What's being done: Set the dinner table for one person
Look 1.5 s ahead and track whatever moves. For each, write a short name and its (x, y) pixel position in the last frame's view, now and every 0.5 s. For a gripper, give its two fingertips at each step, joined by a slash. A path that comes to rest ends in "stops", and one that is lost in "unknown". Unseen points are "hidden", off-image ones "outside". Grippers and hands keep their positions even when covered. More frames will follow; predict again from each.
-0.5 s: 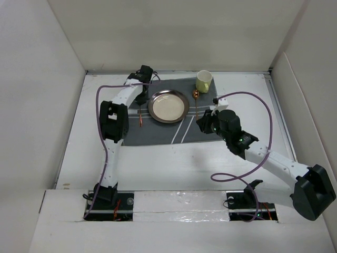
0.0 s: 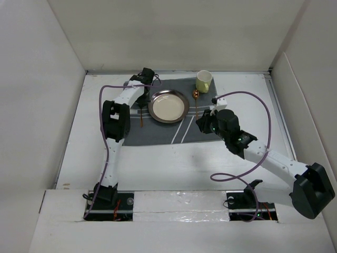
robot's left gripper: (141, 106)/(142, 106) (138, 107)/(145, 107) (119, 84)/(136, 80) (87, 123)/(108, 114)
robot's right gripper: (196, 121)/(199, 120) (196, 121)/(199, 120) (201, 117)/(201, 117) (235, 107)/(244, 108)

